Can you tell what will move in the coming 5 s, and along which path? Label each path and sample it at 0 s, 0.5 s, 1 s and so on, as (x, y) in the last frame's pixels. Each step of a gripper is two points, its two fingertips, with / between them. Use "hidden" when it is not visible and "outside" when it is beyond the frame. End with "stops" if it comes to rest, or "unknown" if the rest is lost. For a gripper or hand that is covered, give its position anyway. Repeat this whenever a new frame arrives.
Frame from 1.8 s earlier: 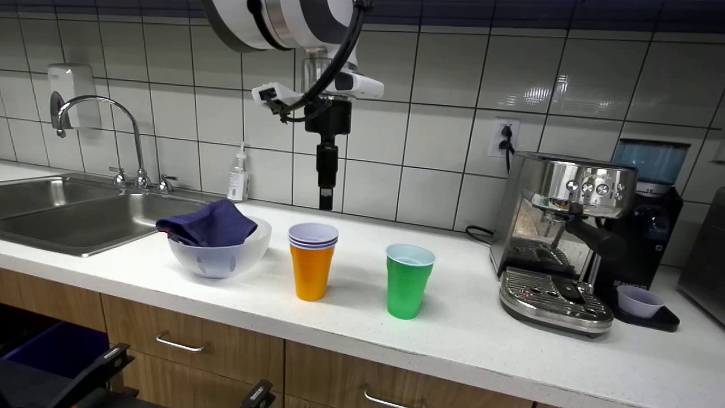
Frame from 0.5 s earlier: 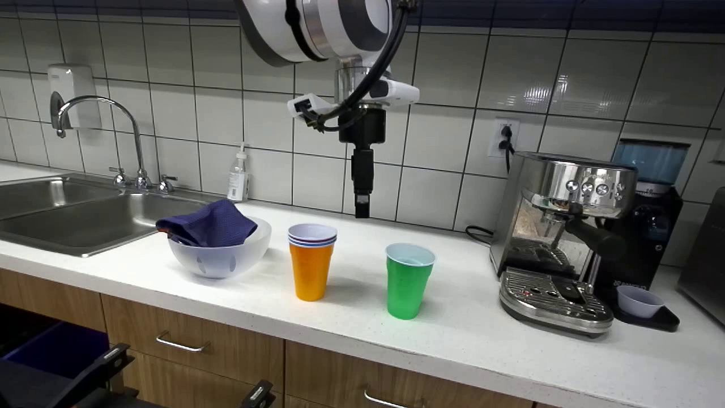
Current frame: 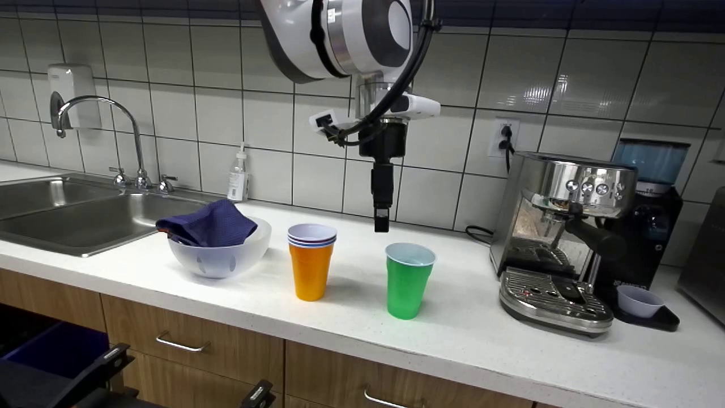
gripper: (384, 233)/(379, 222) (402, 242)/(396, 231) (417, 251)/(410, 239) (423, 257)/(416, 245) (428, 257)/(420, 245) (431, 257)/(423, 245) (427, 256)/(419, 244) (425, 255)/(417, 243) (423, 254)/(416, 242) (418, 253)/(411, 242) (412, 260)/(407, 248)

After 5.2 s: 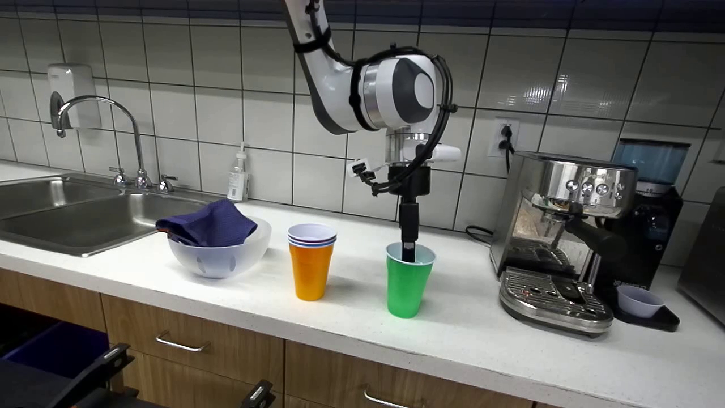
green plastic cup: (408, 279) (408, 279) (408, 280) (411, 272) (415, 249) (407, 226) (395, 211) (388, 198) (378, 187) (365, 180) (352, 178)
gripper: (411, 263)/(406, 250) (410, 268)/(407, 258) (410, 266)/(409, 264) (411, 261)/(411, 261) (417, 235)/(417, 235) (408, 212)/(408, 212) (394, 199)/(394, 199) (387, 185)/(387, 184) (379, 174)/(379, 174) (364, 168)/(364, 168) (352, 164)/(352, 164)

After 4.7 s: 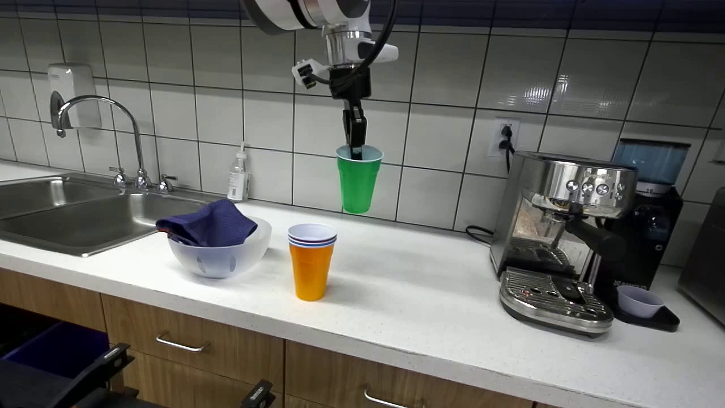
green plastic cup: (358, 178) (346, 177) (335, 177) (328, 177) (317, 184) (312, 190) (312, 194) (313, 199) (315, 204) (317, 206) (313, 233)
gripper: (358, 165)/(358, 165) (346, 164)/(346, 164) (336, 163)/(336, 163) (328, 164)/(328, 164) (318, 172)/(317, 172) (314, 177)/(314, 176) (314, 180)/(314, 180) (315, 185)/(315, 185) (317, 190)/(317, 190) (320, 193)/(319, 193) (321, 196)/(320, 196)

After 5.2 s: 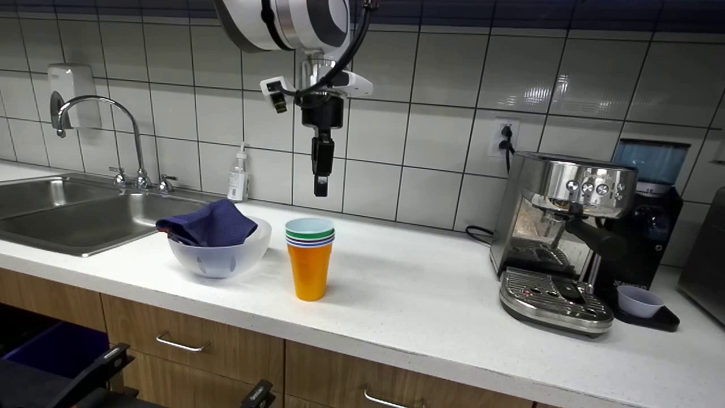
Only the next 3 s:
gripper: (322, 197)/(320, 195) (325, 193)/(318, 189) (326, 190)/(318, 186) (327, 182)/(314, 178) (321, 161)/(303, 157) (315, 149)/(294, 144) (315, 150)/(294, 145)

